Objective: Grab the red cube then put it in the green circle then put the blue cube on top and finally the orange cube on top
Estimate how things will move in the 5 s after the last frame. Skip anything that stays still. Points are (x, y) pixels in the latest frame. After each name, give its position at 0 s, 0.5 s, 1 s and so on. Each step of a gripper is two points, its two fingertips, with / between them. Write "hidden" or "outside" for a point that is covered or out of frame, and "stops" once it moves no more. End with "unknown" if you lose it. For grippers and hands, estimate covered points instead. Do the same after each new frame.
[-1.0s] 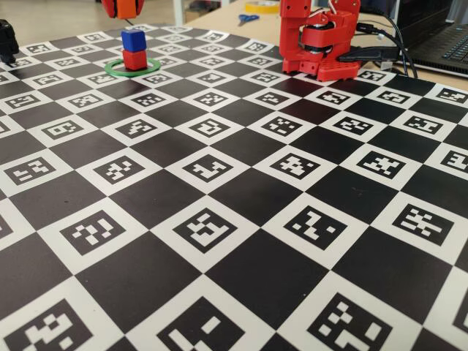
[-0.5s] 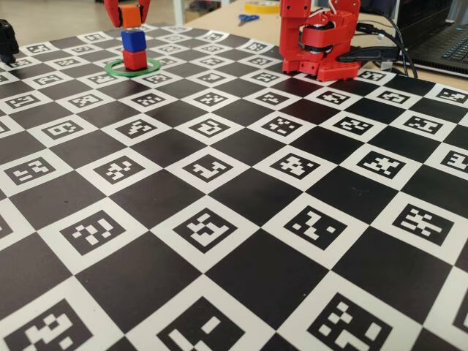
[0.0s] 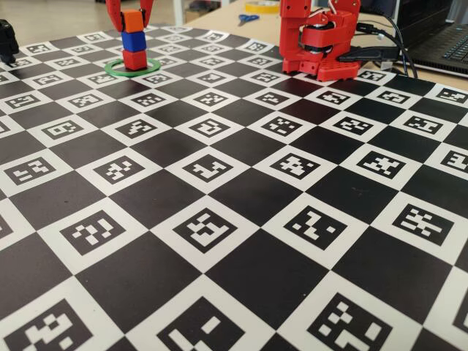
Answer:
red robot gripper: (120, 31)/(145, 27) (102, 30)/(145, 28) (91, 29)/(146, 28) outside outside outside (232, 23)/(235, 23) (253, 34)/(256, 34) (263, 61)/(266, 61) (256, 75)/(259, 75) (250, 86)/(254, 87)

